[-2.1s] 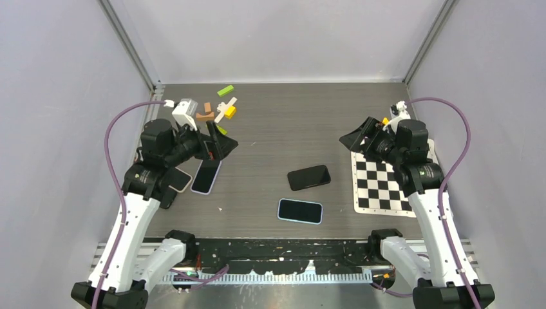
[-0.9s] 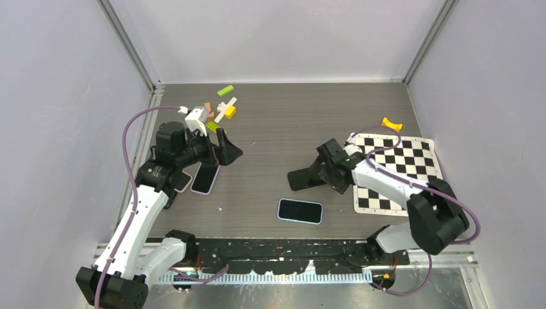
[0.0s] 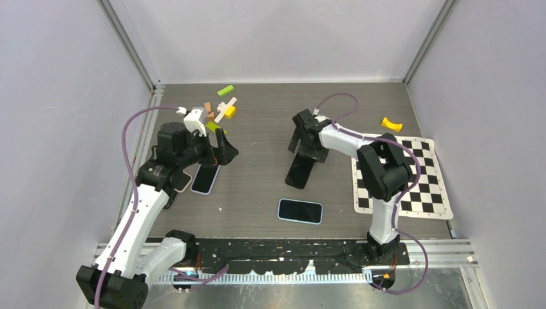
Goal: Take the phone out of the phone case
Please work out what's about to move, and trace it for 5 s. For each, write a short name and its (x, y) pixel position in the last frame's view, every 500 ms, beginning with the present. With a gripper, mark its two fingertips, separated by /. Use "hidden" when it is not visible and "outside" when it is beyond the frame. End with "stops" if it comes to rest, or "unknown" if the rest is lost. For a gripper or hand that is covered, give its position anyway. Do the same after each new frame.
black phone in dark case: (301, 168) (300, 167) (300, 167) (299, 168) (292, 150) (290, 154) (282, 157) (281, 148) (281, 135) (281, 125) (279, 124)
robot's left gripper: (215, 148)/(237, 150) (211, 148)/(234, 149) (208, 147)/(231, 148) (211, 149)/(232, 150) (228, 150)/(244, 149) (247, 155)/(262, 153) (265, 156)/(279, 158) (281, 157)/(281, 157) (280, 150)/(281, 150) (282, 125)/(282, 124) (284, 125)/(284, 124)
robot's right gripper: (295, 153)/(316, 160) (294, 156)/(316, 160) (295, 157)/(314, 163) (293, 154)/(312, 160) (288, 135)/(306, 141) (286, 143)/(304, 148) (278, 146)/(296, 149) (280, 144)/(295, 147) (290, 138)/(308, 144) (291, 142)/(301, 148) (291, 135)/(295, 139)

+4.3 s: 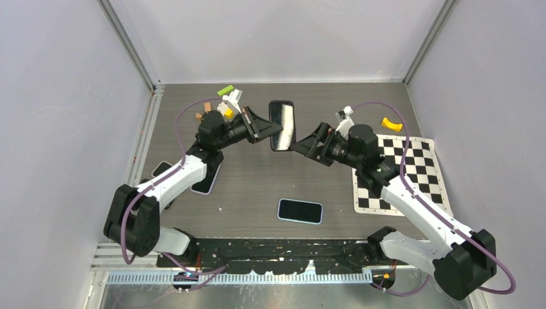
black phone in dark case: (282, 125) (279, 124) (277, 123) (275, 122) (273, 120) (271, 119) (269, 118) (266, 116) (264, 116) (262, 122) (259, 122)
robot's left gripper: (281, 127)/(282, 127) (284, 124)/(285, 124) (285, 125)/(285, 124) (285, 129)/(284, 121) (283, 124)/(283, 120) (281, 123)/(281, 123) (266, 110)/(266, 109) (263, 109)/(263, 107) (262, 109)/(262, 107) (261, 115)/(261, 113) (268, 116)/(267, 114)
robot's right gripper: (292, 146)/(305, 153) (291, 138)/(296, 142) (288, 135)/(290, 138) (288, 139)/(289, 141) (284, 145)/(285, 146) (281, 146)/(282, 146) (281, 141)/(287, 145) (280, 132)/(283, 136) (278, 133)/(278, 134) (274, 140)/(274, 140) (277, 150)/(277, 150)

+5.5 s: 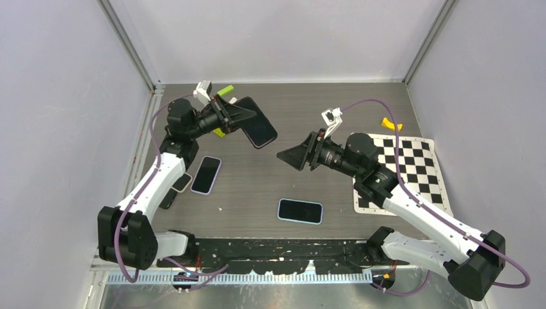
black phone in dark case: (255, 122) (254, 129) (252, 130) (252, 126) (251, 123) (251, 126) (251, 130) (251, 134) stops
robot's left gripper: (256, 114)/(256, 113) (257, 121)/(257, 121) (255, 121)/(256, 121) (253, 113)/(253, 112) (252, 110)/(251, 109) (253, 112)/(252, 111) (255, 120)/(255, 119) (255, 125)/(255, 124) (258, 134)/(258, 133) (260, 128)/(260, 126) (260, 125)/(259, 124)
robot's right gripper: (278, 154)/(288, 150) (274, 151)/(279, 150) (274, 146)/(274, 146) (274, 138)/(275, 138) (290, 157)/(290, 157) (280, 161)/(286, 152) (271, 157)/(275, 150) (269, 156)/(269, 156) (264, 169)/(264, 168) (263, 163)/(263, 162) (264, 175)/(276, 163)

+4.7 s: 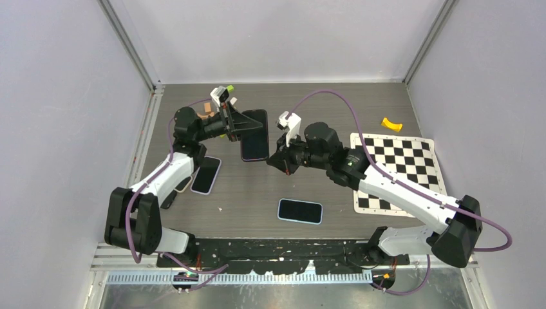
robot's right gripper: (268, 161)/(268, 161) (261, 178)/(270, 166) (251, 168)/(258, 163) (250, 167)/(255, 164) (251, 168)/(254, 166) (252, 168)/(253, 166) (252, 171)/(258, 166) (255, 161)/(256, 159) (254, 164)/(254, 163) (259, 167)/(260, 164) (259, 169)/(261, 166)

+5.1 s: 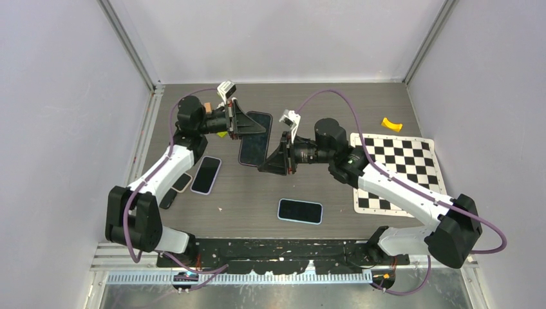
black phone in dark case: (255, 138) (257, 134) (251, 126) (248, 123) (247, 123) (246, 126) (244, 130) (243, 131) (246, 134) stops
robot's left gripper: (267, 130)/(266, 129) (269, 127)/(269, 125) (258, 117)/(258, 115) (257, 113)/(256, 111) (256, 113)/(256, 111) (256, 114)/(255, 112) (256, 119)/(256, 118) (257, 123)/(256, 121) (258, 128)/(257, 125) (263, 128)/(262, 125) (255, 124)/(255, 122)
robot's right gripper: (259, 169)/(261, 166) (257, 173)/(257, 173) (261, 175)/(266, 167) (258, 152)/(262, 151) (259, 141)/(261, 142) (256, 144)/(256, 144) (249, 154)/(250, 153) (248, 157)/(249, 156) (251, 161)/(252, 160) (248, 176)/(259, 167) (245, 149)/(256, 148)

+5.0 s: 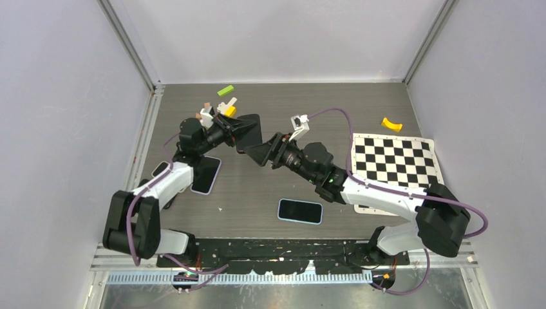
robot's left gripper: (255, 124)/(255, 122) (251, 127)/(251, 124) (251, 119)/(251, 117) (247, 126)/(248, 121) (246, 119)/(246, 119) (245, 116)/(245, 115) (245, 119)/(245, 117) (246, 123)/(246, 120) stops
robot's right gripper: (245, 149)/(256, 148) (240, 148)/(248, 148) (239, 146)/(241, 146) (246, 150)/(248, 151) (248, 143)/(251, 146) (243, 145)/(246, 146) (240, 146)/(243, 146) (242, 146)/(246, 144) (244, 147)/(249, 144) (249, 154)/(257, 148) (264, 150)/(275, 144)

